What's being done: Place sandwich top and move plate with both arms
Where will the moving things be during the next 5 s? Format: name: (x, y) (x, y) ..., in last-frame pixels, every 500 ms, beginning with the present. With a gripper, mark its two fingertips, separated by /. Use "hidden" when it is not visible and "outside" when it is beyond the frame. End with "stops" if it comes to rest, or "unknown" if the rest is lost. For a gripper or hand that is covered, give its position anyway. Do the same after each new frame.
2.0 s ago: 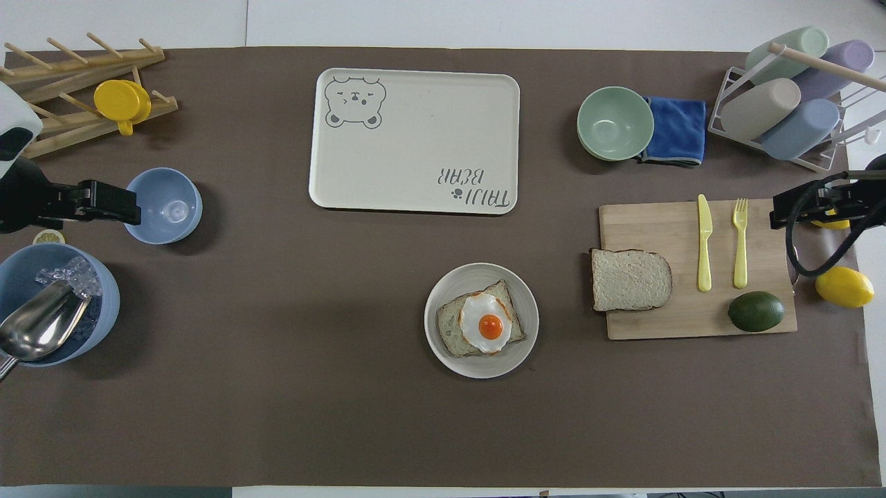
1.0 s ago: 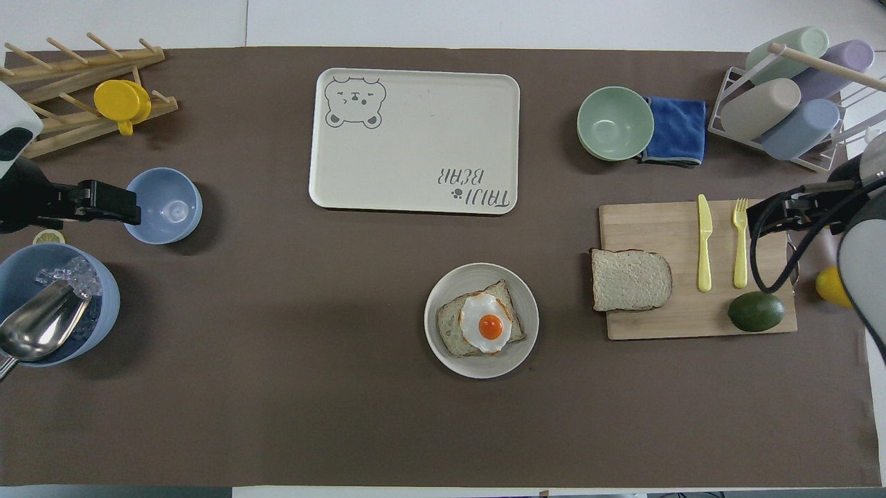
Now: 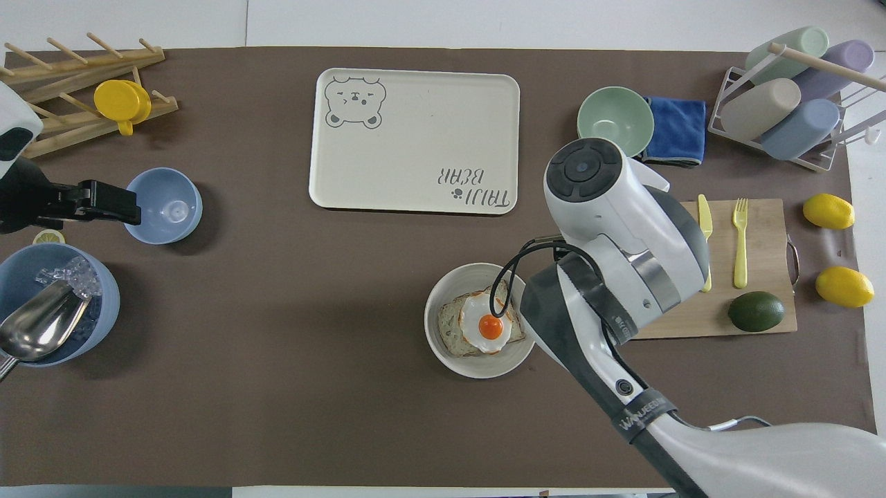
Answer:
plain bread slice: hidden (631, 279) (631, 279) (631, 279) (635, 279) (620, 274) (578, 271) (560, 274) (528, 281) (494, 284) (492, 296)
robot's right gripper: (635, 262)/(579, 267) (628, 272)/(575, 276) (629, 284)/(579, 287) (641, 285)/(594, 289) (628, 287)/(619, 288) (619, 280)/(613, 280) (591, 279)/(586, 280) (571, 283)/(565, 284) (540, 296)/(535, 297) (506, 295)/(500, 296) (494, 309)/(489, 309)

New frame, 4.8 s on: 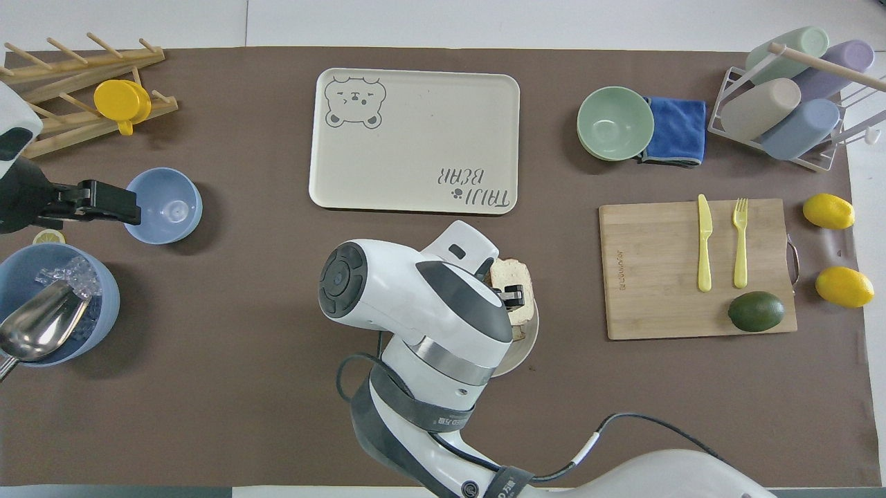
plain bread slice: (497, 292) (487, 302) stops
robot's left gripper: (132, 214)/(57, 219) (132, 214)/(57, 219) (132, 214)/(57, 219) (132, 214)/(57, 219) (134, 214)/(59, 219) (135, 217)/(60, 222) (224, 231)/(158, 238) (334, 249)/(276, 258) (398, 280)/(347, 283) (428, 304)/(383, 303) (439, 322)/(402, 321)
robot's right gripper: (511, 302)/(505, 303) (486, 315)/(480, 316) (482, 316)/(441, 317) (533, 270)/(470, 261) (761, 248)/(682, 237) (800, 237)/(723, 228) (803, 237)/(728, 230) (792, 249)/(719, 244) (805, 251)/(731, 245) (824, 236)/(750, 228) (828, 230)/(755, 227)

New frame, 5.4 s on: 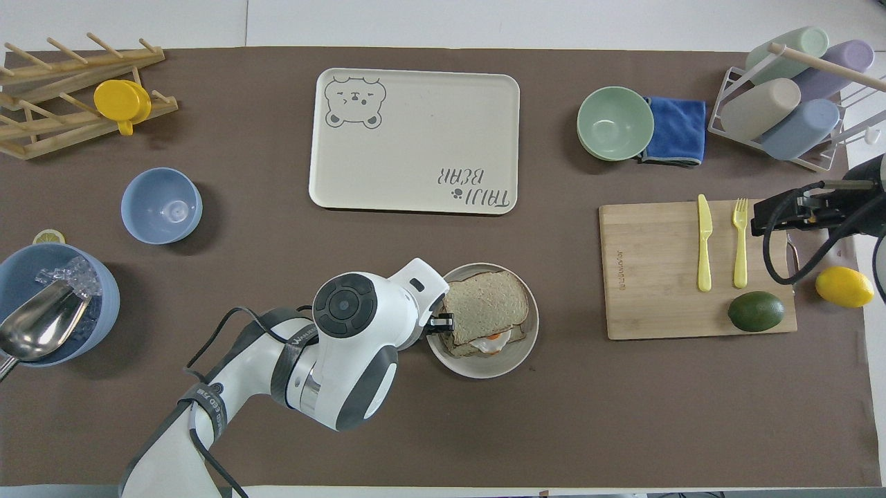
plain bread slice: (485, 306) (486, 306) (490, 310) (481, 296) (459, 254) (432, 194) (417, 145) (411, 126) stops
white plate with egg toast: (480, 321) (481, 321) (483, 325) (475, 312) (455, 273) (432, 214) (420, 165) (415, 145) stops
robot's left gripper: (437, 325)/(412, 326) (432, 329)/(428, 329) (433, 330)/(430, 330) (426, 323)/(424, 323) (397, 278)/(395, 279) (355, 211)/(353, 212) (368, 177)/(366, 178) (366, 163)/(364, 164) (367, 167)/(365, 168) (362, 152)/(333, 168) (285, 125)/(238, 151)

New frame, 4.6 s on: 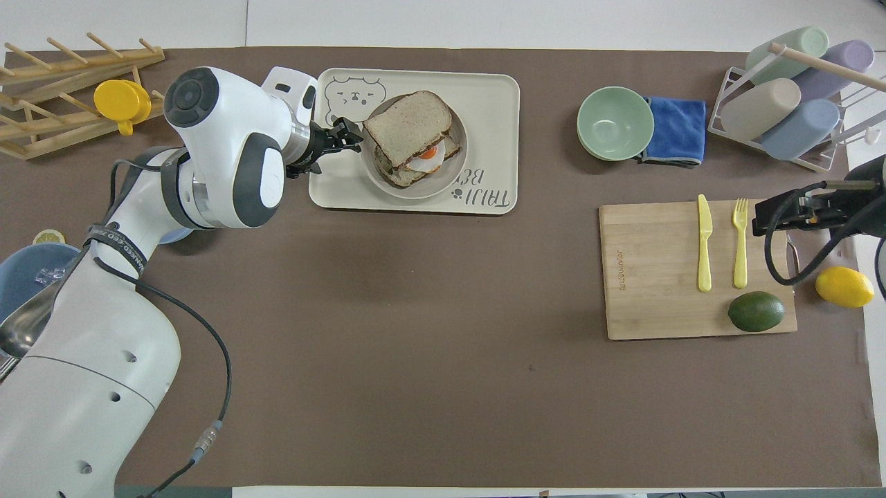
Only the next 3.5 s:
robot's left gripper: (354, 145)/(320, 165) (275, 124)/(227, 151) (228, 139)/(173, 163) (138, 191)/(67, 208) (125, 248)/(46, 261) (148, 242)/(75, 254) (127, 233)/(50, 243) (130, 232)/(53, 240)

